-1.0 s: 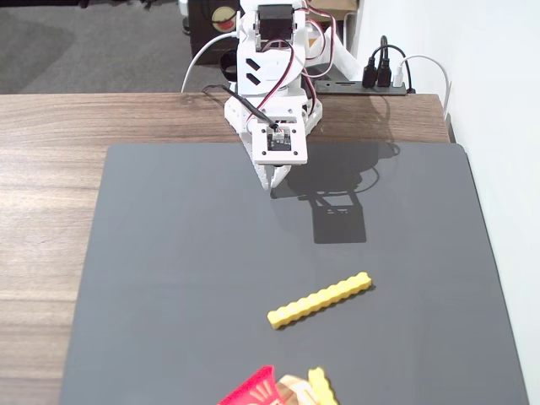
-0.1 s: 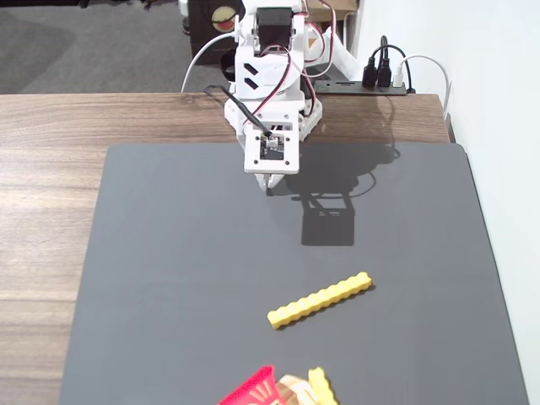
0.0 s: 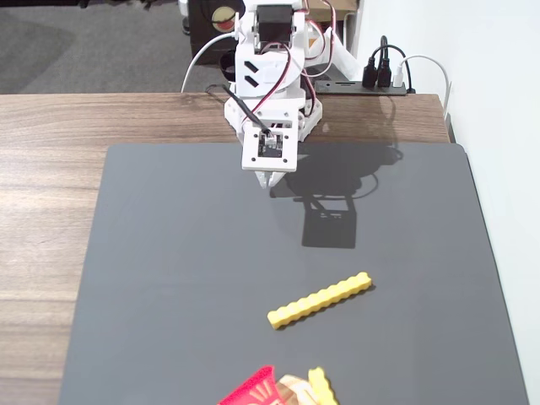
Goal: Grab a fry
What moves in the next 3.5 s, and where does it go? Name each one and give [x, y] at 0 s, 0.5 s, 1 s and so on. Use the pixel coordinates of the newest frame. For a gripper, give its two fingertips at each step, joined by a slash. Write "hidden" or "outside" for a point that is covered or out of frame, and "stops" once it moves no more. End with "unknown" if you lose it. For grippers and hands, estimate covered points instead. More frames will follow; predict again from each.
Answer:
yellow crinkle-cut fry: [320, 300] [320, 300] [320, 300] [320, 300] [320, 300] [317, 295] [305, 270] [294, 249]
gripper: [266, 186]/[267, 186] [288, 174]/[288, 174] [314, 198]/[315, 198] [339, 238]/[343, 241] [345, 270]/[364, 288] [347, 284]/[360, 296] [345, 279]/[350, 284] [295, 214]/[302, 217]

